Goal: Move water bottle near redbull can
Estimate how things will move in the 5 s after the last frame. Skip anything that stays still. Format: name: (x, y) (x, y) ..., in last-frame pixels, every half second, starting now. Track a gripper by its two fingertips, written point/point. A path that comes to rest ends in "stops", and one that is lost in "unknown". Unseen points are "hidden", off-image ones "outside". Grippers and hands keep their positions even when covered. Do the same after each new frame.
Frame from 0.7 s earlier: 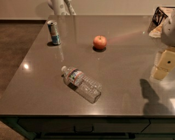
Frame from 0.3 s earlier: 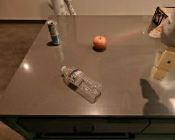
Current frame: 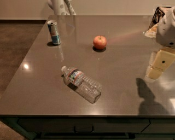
clear plastic water bottle: (82, 81) (82, 81) (82, 81) (82, 81) (82, 81) (82, 81) (82, 81) (81, 78) (79, 71) (76, 62) (74, 55)
robot gripper: (149, 81)/(149, 68) (136, 84)/(135, 70) (121, 88)/(121, 73) (105, 93)/(106, 77) (92, 98)/(94, 82) (85, 101)/(89, 83) (84, 99)/(88, 83) (85, 91)/(88, 80) (83, 81)/(86, 73) (80, 71)/(82, 64) (77, 63)/(79, 56)

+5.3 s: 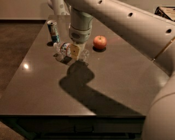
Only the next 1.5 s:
clear plastic water bottle: (72, 51) (68, 49) (63, 49) (60, 49)
robot gripper: (75, 59)/(78, 52) (71, 57)/(73, 51) (65, 57)/(68, 50) (63, 57)/(66, 50)

